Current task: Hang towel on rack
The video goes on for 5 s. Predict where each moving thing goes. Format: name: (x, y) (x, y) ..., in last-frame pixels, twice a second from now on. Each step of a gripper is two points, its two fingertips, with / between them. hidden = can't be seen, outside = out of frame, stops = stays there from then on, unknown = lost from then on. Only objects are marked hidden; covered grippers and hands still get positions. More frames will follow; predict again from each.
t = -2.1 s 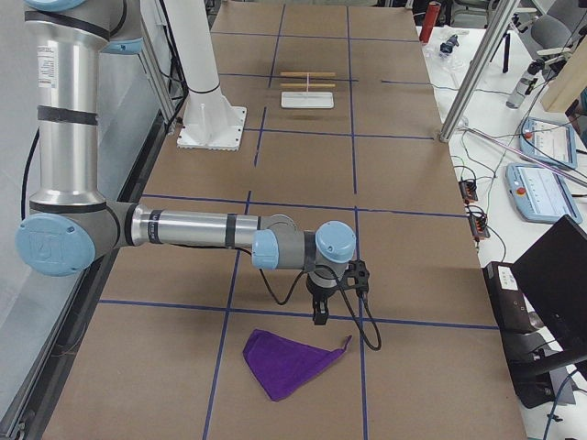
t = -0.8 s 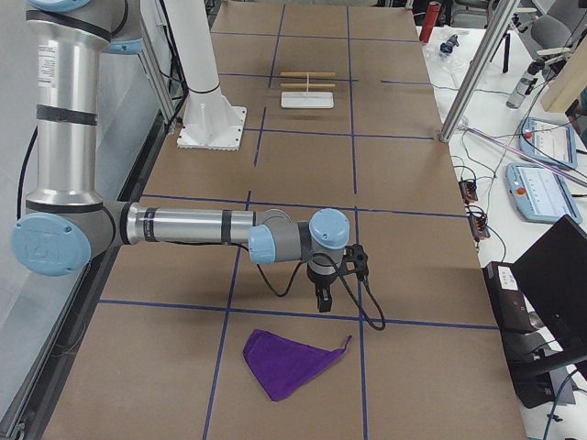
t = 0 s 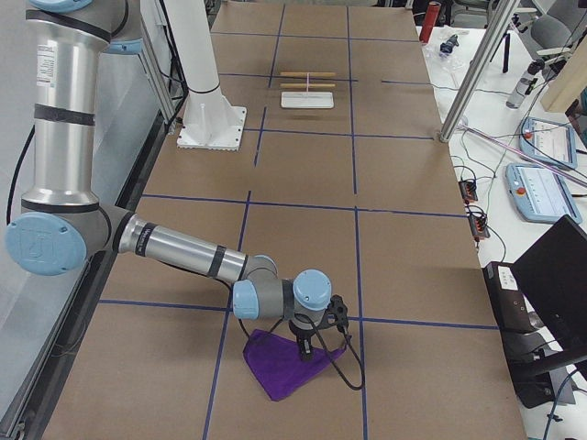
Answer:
purple towel: (287, 362) (287, 362) (287, 362) (287, 362) (287, 362) (296, 339) (311, 299) (326, 259) (330, 216) (324, 172) (318, 129)
robot's left gripper: outside outside outside outside outside outside outside outside outside (338, 12)/(336, 12) (327, 38)/(326, 34)
robot's right gripper: (297, 325)/(302, 354) (285, 351)/(288, 378) (279, 363)/(279, 393) (272, 373)/(270, 400) (273, 380)/(273, 394) (285, 384)/(284, 384) (308, 342)/(308, 343) (321, 256)/(320, 257) (337, 185)/(337, 185) (331, 130)/(331, 131) (318, 104)/(318, 105)

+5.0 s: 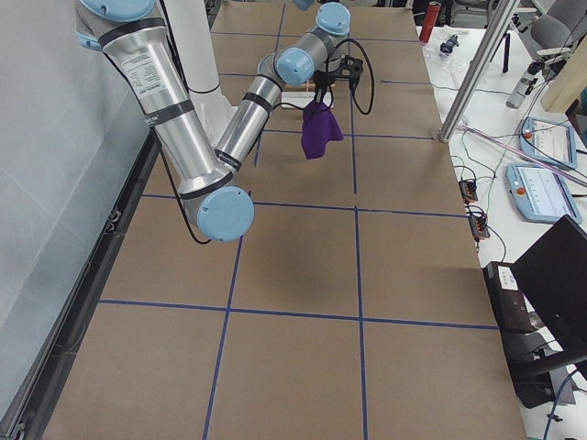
purple towel: (318, 129) (317, 121) (315, 112) (313, 109) (312, 105) (313, 106) (313, 106) (312, 106) (308, 105) (316, 83) (318, 78)
robot's left gripper: (328, 36)/(326, 33) (315, 63)/(320, 60) (314, 73)/(323, 72) (320, 83)/(332, 84) (319, 91)/(332, 93) (318, 98)/(325, 100) (322, 99)/(322, 99) (319, 93)/(319, 93) (314, 81)/(314, 81) (320, 61)/(321, 61) (320, 56)/(320, 56)
robot's right gripper: (319, 105)/(319, 106) (314, 92)/(314, 93) (312, 89)/(312, 90) (309, 84)/(310, 84) (307, 79)/(308, 79) (306, 76)/(306, 76) (307, 76)/(307, 77) (305, 80)/(310, 93) (305, 96)/(311, 116) (310, 109)/(315, 130) (312, 108)/(317, 130)

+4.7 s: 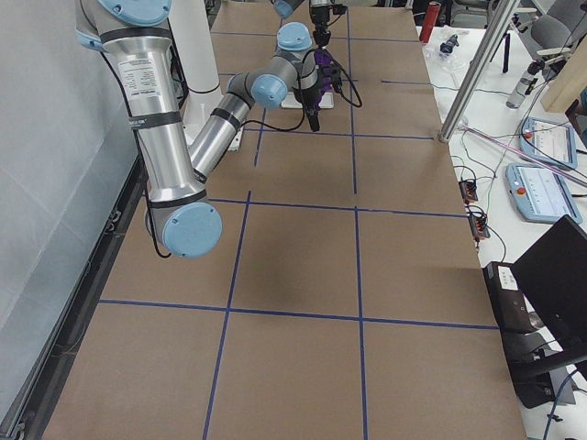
robot's left gripper: (321, 57)/(321, 57) (320, 56)/(320, 56) (320, 59)/(323, 60) (319, 55)/(326, 60) (332, 34)/(332, 40) (343, 2)/(339, 11) outside outside stops
robot's right gripper: (311, 109)/(316, 130) (311, 108)/(316, 129) (311, 112)/(316, 134) (312, 128)/(315, 149) (327, 181)/(330, 203) (334, 260)/(341, 290) (327, 298)/(334, 331) (331, 295)/(337, 329) (329, 296)/(335, 329) (326, 297)/(332, 331) (329, 292)/(333, 325)

